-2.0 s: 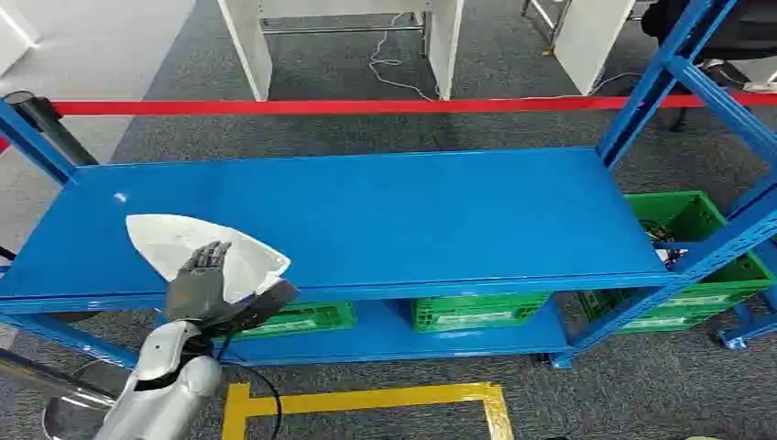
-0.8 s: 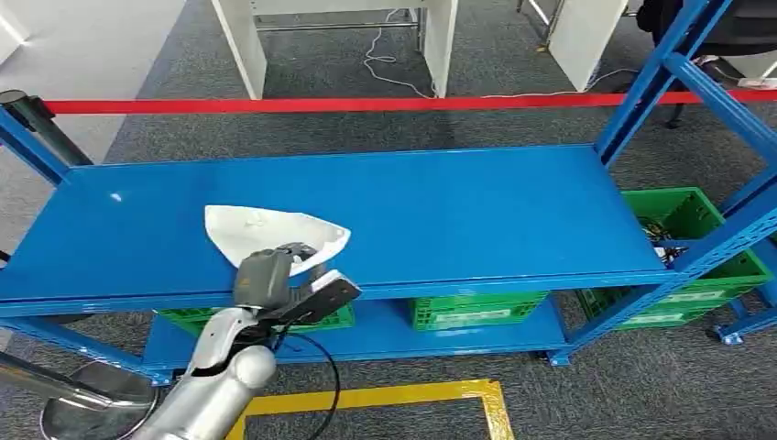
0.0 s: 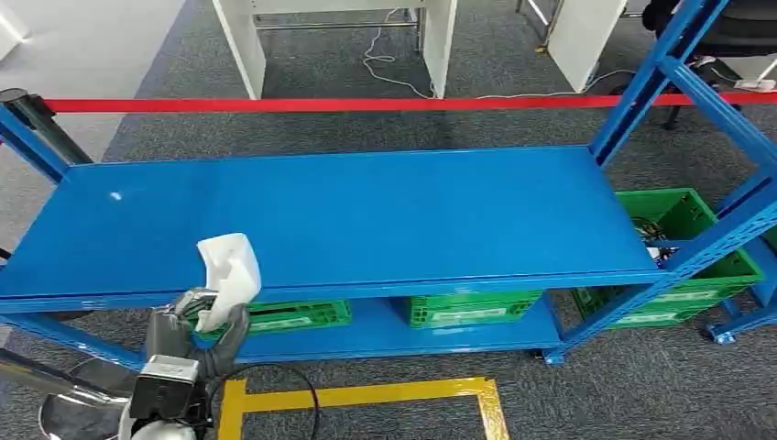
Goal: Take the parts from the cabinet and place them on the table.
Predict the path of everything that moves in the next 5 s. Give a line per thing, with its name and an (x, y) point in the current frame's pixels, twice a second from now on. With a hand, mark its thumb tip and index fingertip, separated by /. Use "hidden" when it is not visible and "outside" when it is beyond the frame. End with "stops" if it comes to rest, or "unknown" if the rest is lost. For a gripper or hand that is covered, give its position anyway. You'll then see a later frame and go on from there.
white curved plastic part: (228, 280) (172, 280) (154, 284) (141, 288) (133, 293) (134, 298) (114, 297) (117, 294) (119, 292) (119, 294) (120, 283)
left robot hand: (239, 309)/(216, 294) (176, 315)/(148, 309) (160, 316)/(131, 314) (148, 317)/(119, 316) (140, 320)/(111, 319) (141, 326)/(112, 324) (123, 328)/(93, 327) (124, 330)/(93, 325) (126, 332)/(94, 324) (127, 331)/(96, 323) (128, 322)/(97, 316)

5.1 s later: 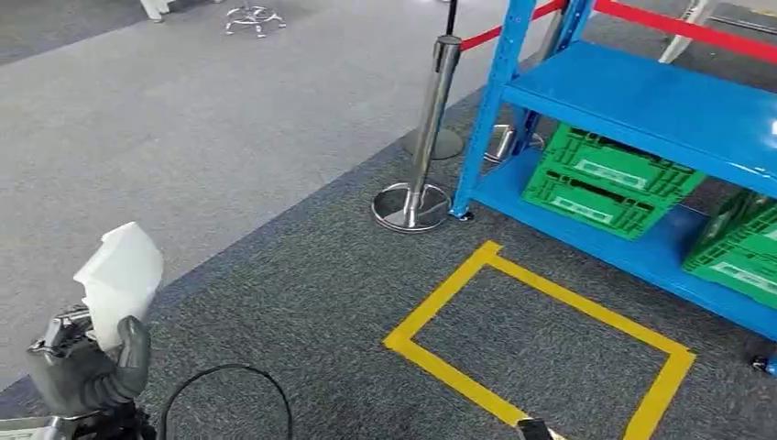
white curved plastic part: (120, 281) (118, 272) (134, 267) (129, 266) (90, 271) (50, 276) (25, 282) (15, 290) (4, 298) hidden hidden
left robot hand: (129, 320)/(97, 314) (130, 311)/(97, 304) (151, 310)/(117, 303) (152, 310)/(115, 305) (121, 312)/(82, 309) (91, 315)/(49, 314) (71, 317)/(26, 318) (53, 321)/(13, 324) (19, 325)/(0, 334) (0, 329)/(0, 341) (0, 339)/(0, 347)

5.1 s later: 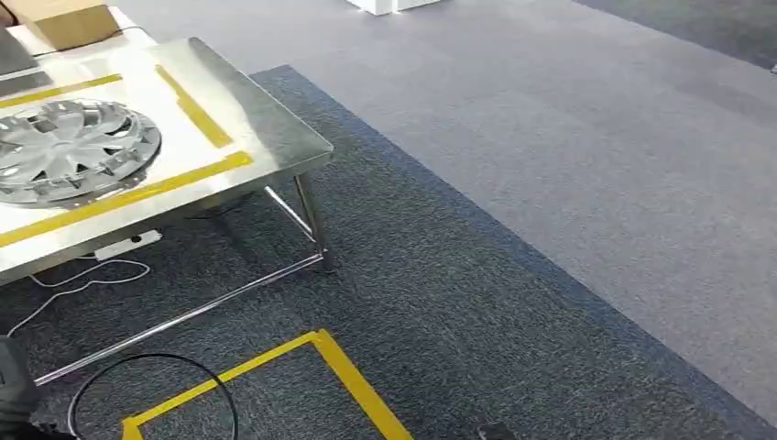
white curved plastic part: hidden hidden hidden (1, 298) (2, 292) (2, 294) (14, 292) (74, 275) (134, 259) (132, 245) (115, 238)
left robot hand: (0, 340)/(0, 349) (1, 339)/(0, 346) (2, 337)/(0, 343) (2, 335)/(0, 340) (5, 331)/(0, 333) (5, 334)/(0, 335) (20, 333)/(13, 332) (93, 315)/(75, 309) (166, 297)/(138, 287) (173, 281)/(149, 271) (169, 273)/(147, 264)

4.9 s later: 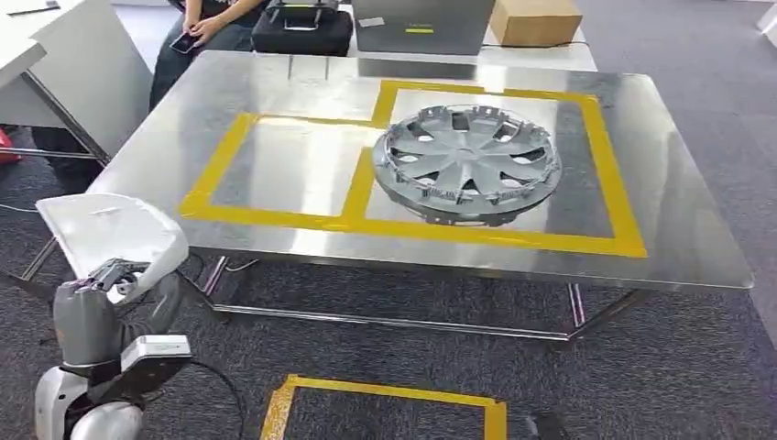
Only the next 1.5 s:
white curved plastic part: (115, 239) (113, 230) (106, 223) (143, 216)
left robot hand: (169, 275)/(147, 266) (170, 269)/(149, 258) (165, 261)/(143, 251) (194, 256)/(177, 242)

